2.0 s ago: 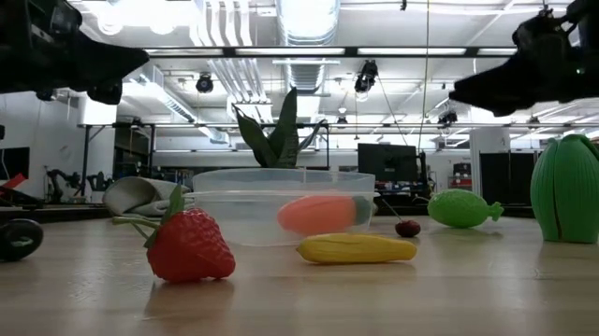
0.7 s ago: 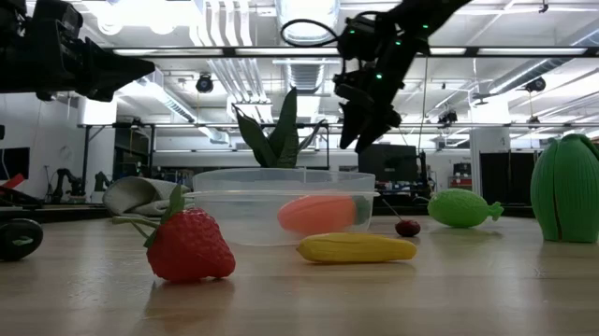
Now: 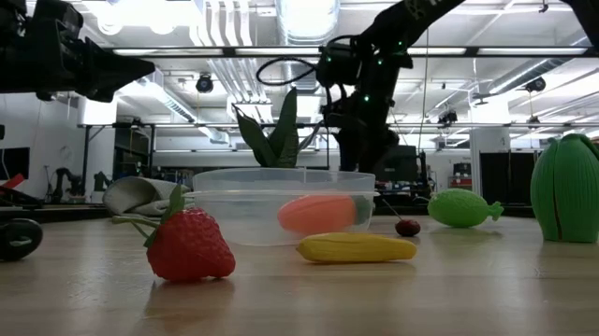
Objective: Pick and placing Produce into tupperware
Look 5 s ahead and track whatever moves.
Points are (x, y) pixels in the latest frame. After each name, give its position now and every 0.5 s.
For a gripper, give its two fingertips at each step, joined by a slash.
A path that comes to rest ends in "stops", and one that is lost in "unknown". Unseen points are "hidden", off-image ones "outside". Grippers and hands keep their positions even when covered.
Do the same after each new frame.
yellow toy lemon: hidden hidden (360, 207) (360, 207) (361, 200) (346, 160) (316, 111) (289, 132) (289, 181) (289, 197) (290, 205)
robot's right gripper: (347, 180)/(361, 180) (353, 208)/(366, 205) (352, 215)/(364, 212) (353, 215)/(363, 213) (357, 213)/(365, 211) (335, 155)/(342, 157) (303, 102)/(308, 110) (277, 133)/(283, 140) (281, 186)/(288, 188) (279, 186)/(289, 189) (274, 153)/(284, 160)

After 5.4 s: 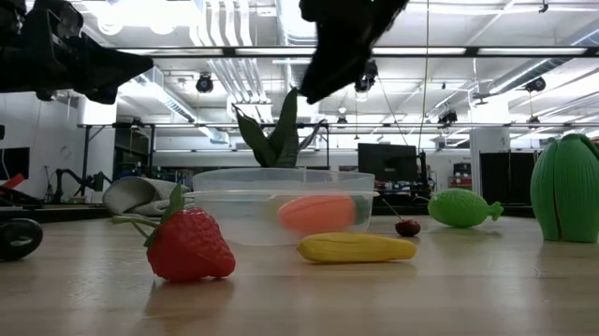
bumpy light green toy gourd: (461, 208) (461, 208) (461, 208) (461, 208) (461, 208) (462, 208) (464, 208) (463, 207) (459, 205) (434, 183) (375, 130)
robot's right gripper: (306, 95)/(311, 102) (399, 88)/(404, 95) (443, 159)/(454, 153) (447, 185)/(458, 181) (443, 206)/(456, 200) (448, 221)/(462, 217) (449, 220)/(459, 217) (448, 219)/(456, 217) (448, 219)/(456, 217) (418, 194)/(427, 195) (350, 112)/(358, 124)

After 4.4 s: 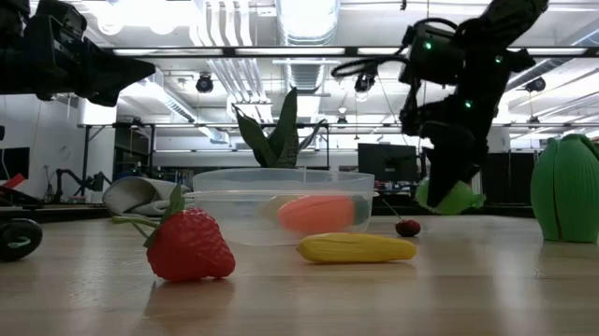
bumpy light green toy gourd: (446, 196) (386, 131) (330, 128) (297, 160) (270, 203) (263, 204) stops
robot's right gripper: (430, 204)/(437, 204) (367, 133)/(375, 142) (311, 132)/(318, 142) (282, 167)/(288, 177) (281, 161)/(289, 175) (338, 94)/(342, 105) (443, 0)/(428, 31) (525, 27)/(497, 57) (567, 9)/(502, 56) outside/(525, 149) outside/(525, 182)

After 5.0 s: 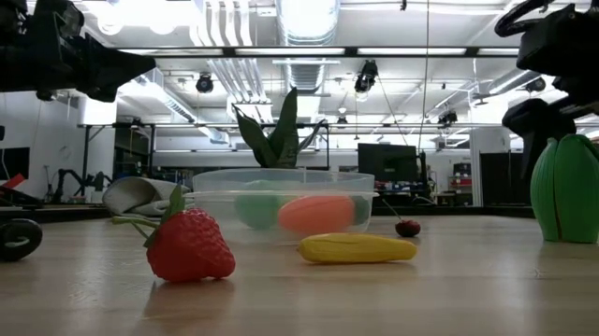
green toy corn husk: (569, 189) (569, 189) (569, 189) (568, 188) (565, 184) (468, 116) (380, 93) (332, 129) (323, 147) (327, 168) (329, 182)
robot's right gripper: outside/(525, 182) (594, 211)/(521, 206) (582, 214)/(522, 210) (564, 212)/(531, 209) (560, 207)/(528, 205) (468, 123)/(446, 125) (353, 104)/(339, 105) (319, 154)/(305, 151) (318, 161)/(303, 162) (321, 160)/(301, 162) (320, 147)/(301, 150)

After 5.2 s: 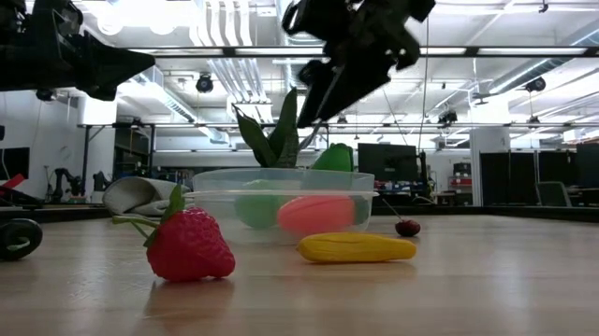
dark red cherry: (407, 228) (407, 228) (407, 228) (407, 228) (410, 227) (409, 222) (406, 209) (358, 98) (306, 172) hidden hidden
robot's right gripper: (322, 117)/(303, 123) (381, 76)/(365, 90) (394, 122)/(383, 134) (394, 182)/(386, 192) (391, 217)/(384, 224) (391, 214)/(388, 217) (388, 194)/(388, 194) (343, 86)/(343, 86) (292, 154)/(292, 154) (298, 153)/(296, 154) (332, 126)/(326, 129)

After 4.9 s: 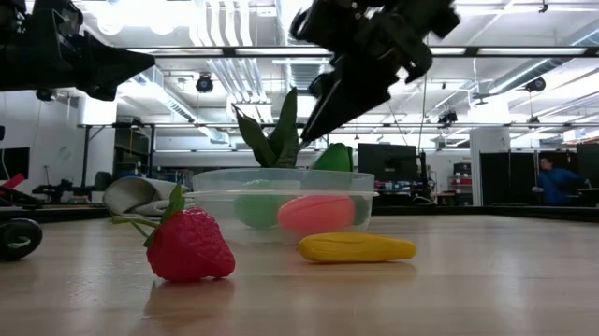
small pink toy fruit: hidden hidden hidden hidden hidden hidden (439, 115) (378, 110) (312, 109) (291, 151) hidden
robot's right gripper: (313, 135)/(306, 138) (416, 11)/(399, 26) (583, 72)/(532, 101) outside outside outside (558, 197)/(548, 196) (341, 117)/(339, 117) (304, 115)/(303, 115) (285, 173)/(284, 173) (282, 168)/(280, 166)

